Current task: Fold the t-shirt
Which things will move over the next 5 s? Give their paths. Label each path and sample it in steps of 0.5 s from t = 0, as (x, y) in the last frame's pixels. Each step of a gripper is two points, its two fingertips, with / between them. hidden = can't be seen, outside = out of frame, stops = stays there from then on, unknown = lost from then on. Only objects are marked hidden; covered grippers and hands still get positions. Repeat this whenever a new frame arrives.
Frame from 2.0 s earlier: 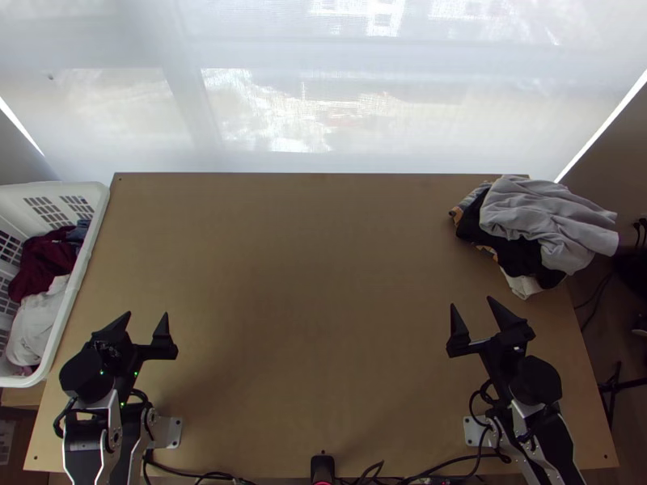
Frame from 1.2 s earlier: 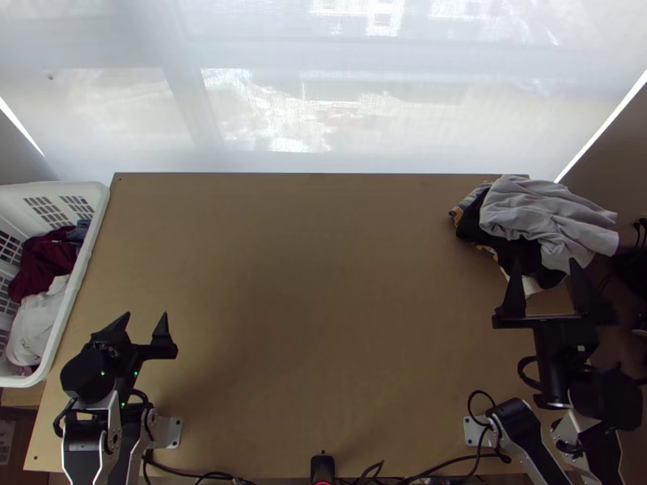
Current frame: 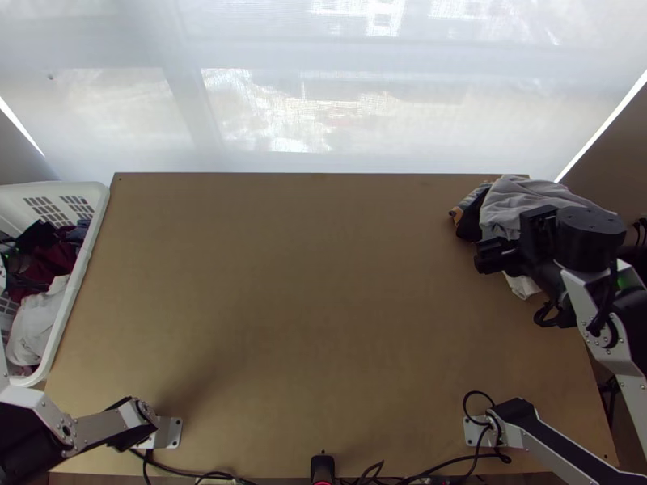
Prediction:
maroon t-shirt: (41, 263) (41, 263) (41, 263) (41, 263) (40, 262) (34, 256) (29, 221) (82, 199) (158, 225) (200, 263) (242, 301)
robot's left gripper: (18, 265)/(51, 238) outside/(24, 248) (9, 270)/(39, 253) (42, 265)/(69, 250) (63, 264)/(64, 264) (24, 226)/(24, 226) outside outside (257, 165)/(257, 165) (380, 319)/(393, 342) (332, 284)/(359, 327)
robot's right gripper: (479, 229)/(530, 213) (486, 223)/(540, 210) (480, 253)/(530, 236) (486, 267)/(534, 251) (488, 272)/(535, 258) (493, 269)/(542, 257) (504, 270)/(557, 260) (512, 272)/(567, 263) (519, 274)/(574, 267) (530, 269)/(587, 265) (521, 270)/(576, 262)

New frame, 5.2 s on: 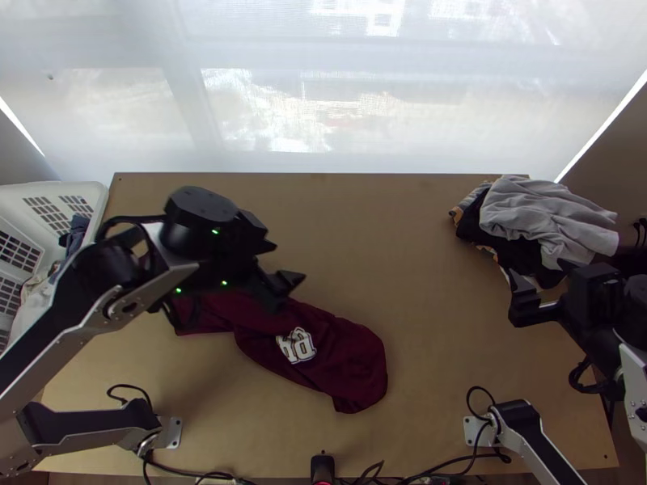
maroon t-shirt: (259, 316) (259, 316) (259, 316) (259, 316) (259, 316) (259, 316) (260, 314) (263, 304) (279, 287) (310, 263) (337, 243)
robot's left gripper: (273, 247)/(305, 280) (128, 243)/(171, 250) (92, 292)/(136, 287) (89, 320)/(132, 311) (91, 332)/(133, 322) (93, 331)/(135, 321) (95, 329)/(136, 319) (107, 325)/(147, 318) (129, 315)/(167, 313) (145, 304)/(181, 304) (157, 309)/(191, 312)
robot's right gripper: (502, 270)/(554, 257) (414, 288)/(449, 257) (327, 320)/(349, 280) (270, 366)/(281, 324) (247, 382)/(255, 346) (247, 365)/(254, 337) (250, 332)/(250, 331) (269, 284)/(269, 284) (308, 245)/(308, 245) (376, 162)/(376, 162) (417, 95)/(418, 95)

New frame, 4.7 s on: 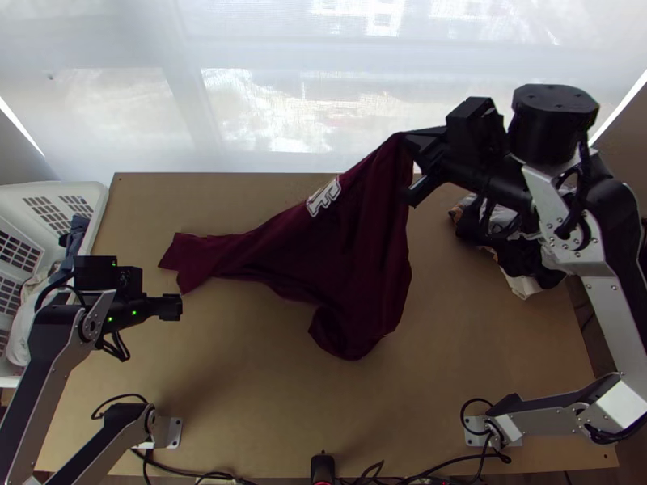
maroon t-shirt: (325, 252) (346, 237) (347, 244) (348, 245) (350, 244) (346, 236) (322, 210) (310, 220) (322, 286) (319, 300) (316, 300)
robot's left gripper: (148, 303)/(184, 304) (165, 310)/(199, 315) (187, 293)/(217, 300) (208, 286)/(229, 291) (215, 274)/(215, 274) (167, 201)/(167, 201) (83, 141)/(83, 141) outside outside (104, 265)/(104, 265) (147, 253)/(147, 253)
robot's right gripper: (396, 130)/(396, 130) (426, 98)/(427, 98) (430, 120)/(431, 120) (432, 126)/(432, 126) (436, 127)/(436, 127) (468, 119)/(468, 119) (524, 112)/(524, 112) outside (639, 180)/(639, 180) (471, 218)/(471, 218) (416, 215)/(416, 215)

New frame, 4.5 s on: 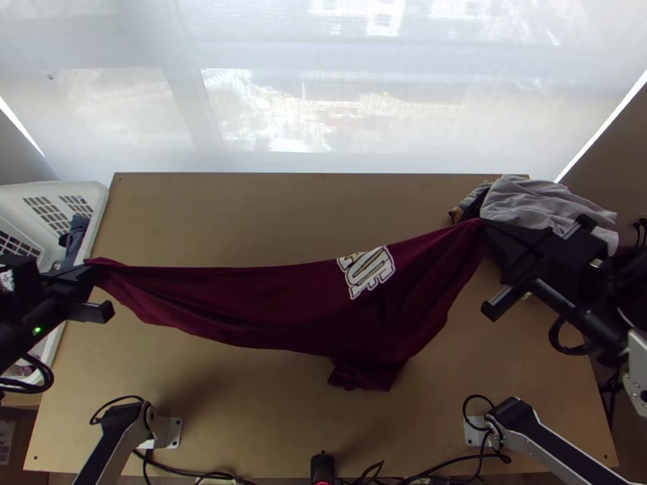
robot's left gripper: (104, 265)/(104, 265) (147, 253)/(147, 253) (170, 228)/(170, 228) (162, 245)/(187, 247) (165, 293)/(186, 295) (169, 307)/(187, 310) (182, 306)/(182, 306) (181, 298)/(181, 298) (178, 291)/(178, 291) (176, 285)/(176, 285) (171, 276)/(171, 276)
robot's right gripper: (471, 218)/(471, 218) (416, 215)/(416, 215) (408, 210)/(410, 210) (396, 211)/(426, 196) (396, 216)/(430, 200) (391, 231)/(425, 212) (378, 262)/(408, 237) (373, 289)/(399, 261) (361, 307)/(382, 281) (358, 307)/(371, 290) (367, 274)/(368, 274)

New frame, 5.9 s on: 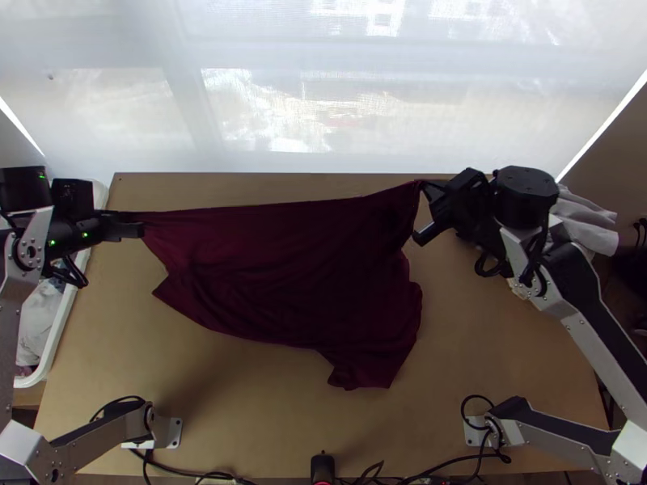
maroon t-shirt: (301, 274) (292, 249) (307, 268) (307, 298) (292, 299) (290, 286) (298, 278) (301, 270) (301, 271) (301, 274) (301, 276)
robot's left gripper: (126, 216)/(126, 216) (69, 175)/(69, 175) (14, 216)/(14, 216) outside (71, 211)/(71, 211) (136, 187)/(136, 187) (175, 179)/(175, 179) (193, 170)/(193, 170) (202, 174)/(202, 174) (199, 178)/(199, 178) (194, 182)/(194, 182)
robot's right gripper: (420, 178)/(421, 177) (480, 146)/(481, 145) (567, 174)/(569, 173) outside (531, 199)/(533, 198) (460, 180)/(461, 180) (432, 162)/(433, 161) (417, 150)/(418, 150) (405, 156)/(406, 156) (405, 164)/(405, 163) (401, 165)/(402, 164)

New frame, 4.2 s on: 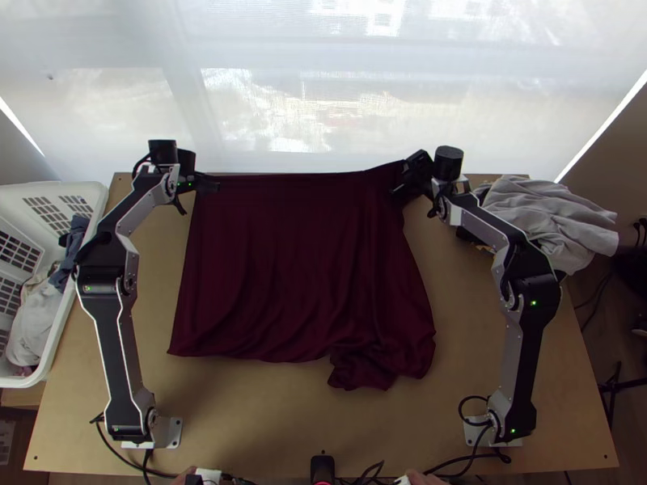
maroon t-shirt: (301, 272) (301, 275) (301, 278) (301, 281) (301, 289) (302, 291) (302, 293) stops
robot's left gripper: (202, 176)/(202, 176) (197, 180)/(197, 180) (192, 184)/(192, 184) (190, 194)/(190, 194) (189, 208)/(189, 208) (189, 220)/(189, 220) (190, 232)/(190, 232) (191, 247)/(191, 247) (193, 258)/(193, 258) (189, 265)/(202, 267) (178, 297)/(200, 300)
robot's right gripper: (403, 159)/(404, 159) (404, 165)/(405, 164) (398, 167)/(399, 167) (401, 186)/(402, 185) (405, 211)/(406, 211) (405, 230)/(406, 229) (405, 247)/(405, 246) (404, 264)/(405, 263) (404, 275)/(405, 274) (396, 287)/(412, 273) (396, 280)/(425, 259)

